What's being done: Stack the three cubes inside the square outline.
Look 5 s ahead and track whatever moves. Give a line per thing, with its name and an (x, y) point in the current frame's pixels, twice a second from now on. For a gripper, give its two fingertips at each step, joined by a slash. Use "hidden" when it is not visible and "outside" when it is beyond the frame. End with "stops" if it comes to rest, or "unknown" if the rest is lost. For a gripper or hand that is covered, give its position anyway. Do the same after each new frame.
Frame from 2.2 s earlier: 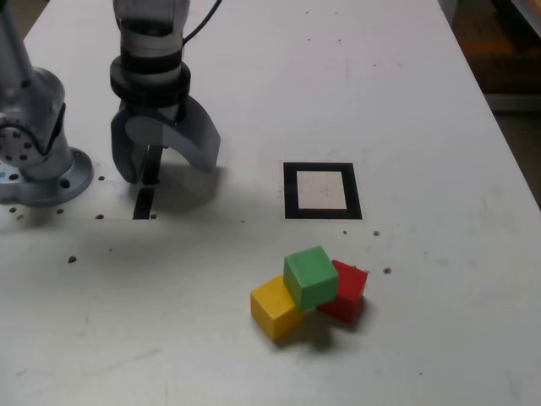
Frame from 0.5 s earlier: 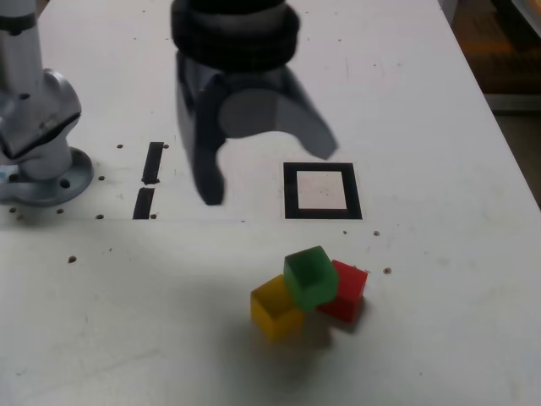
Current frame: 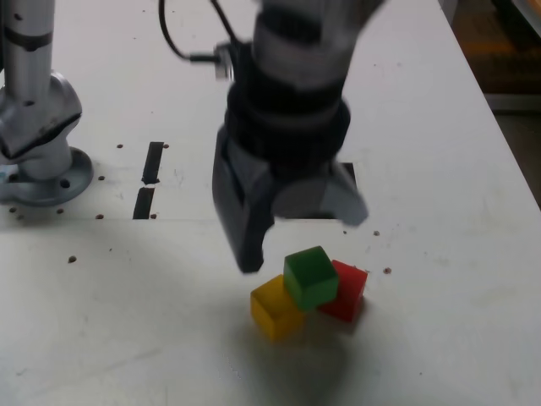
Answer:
green cube: (311, 278) (311, 278) (310, 279) (294, 269) (269, 251) (244, 234) (239, 230) stops
gripper: (336, 238)/(248, 253) (335, 286)/(261, 299) (314, 290)/(277, 297) (294, 240)/(269, 245) (244, 220)/(223, 226) (288, 219)/(217, 240) (335, 186)/(250, 197) (396, 258)/(309, 228) (364, 303)/(296, 251) (369, 320)/(306, 270) (349, 303)/(318, 280)

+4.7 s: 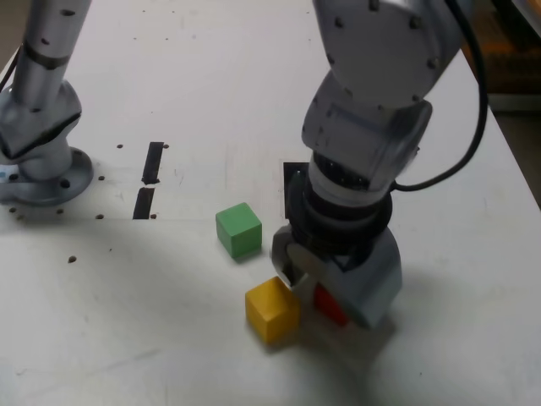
red cube: (341, 293) (336, 273) (332, 251) (327, 222) (322, 193) (319, 179) (318, 181) (318, 181) hidden hidden hidden
gripper: (366, 321)/(311, 277) (345, 301)/(317, 280) (342, 230)/(325, 222) (322, 176)/(312, 175) (310, 176)/(299, 176) (344, 183)/(302, 182) (362, 170)/(290, 168) (367, 177)/(272, 188) (324, 274)/(229, 291) (311, 312)/(228, 334) (292, 321)/(241, 337)

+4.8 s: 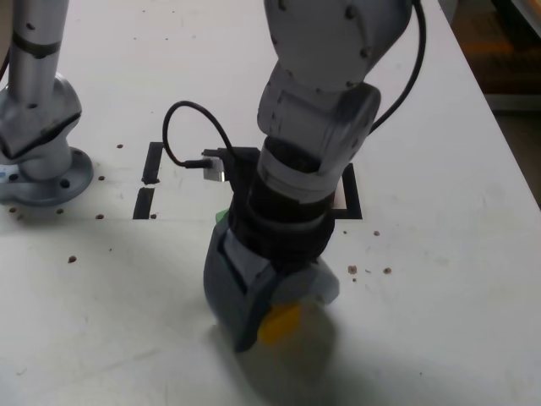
yellow cube: (273, 311) (281, 284) (294, 241) (322, 152) (322, 139) (320, 166) (319, 161) (319, 155) stops
gripper: (302, 310)/(235, 330) (278, 326)/(253, 335) (280, 260)/(273, 262) (309, 160)/(304, 161) (312, 155)/(307, 155) (306, 181)/(301, 181) (308, 171)/(301, 171) (345, 174)/(301, 171) (364, 176)/(297, 171) (311, 120)/(226, 116) (271, 194)/(184, 203)

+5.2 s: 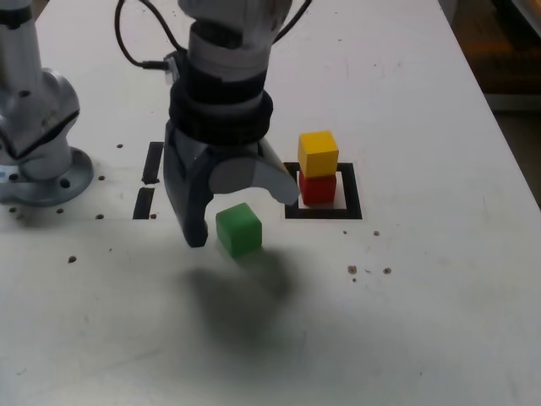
green cube: (239, 230) (239, 230) (241, 231) (234, 217) (223, 94) (290, 88) (317, 95) (317, 108) (319, 117) (320, 127) (320, 129)
gripper: (277, 217)/(194, 229) (275, 243)/(201, 255) (262, 241)/(215, 252) (232, 232)/(215, 236) (220, 112)/(209, 114) (324, 96)/(313, 97) (303, 127)/(291, 126) (311, 131)/(294, 130) (326, 147)/(296, 144) (347, 151)/(298, 147) (371, 131)/(296, 130)

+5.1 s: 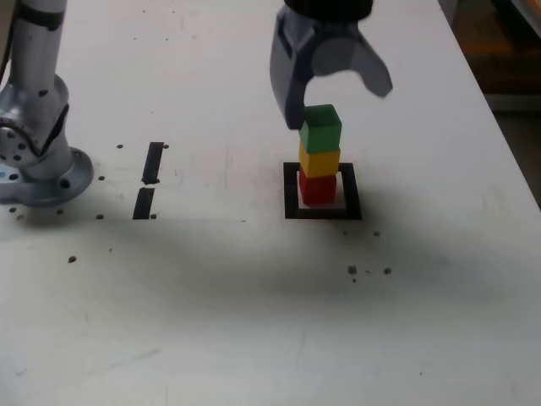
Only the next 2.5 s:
gripper: (371, 117)/(294, 118) (294, 57)/(206, 61) (221, 121)/(141, 108) (210, 141)/(133, 131) (199, 162)/(125, 149) (194, 165)/(119, 152)

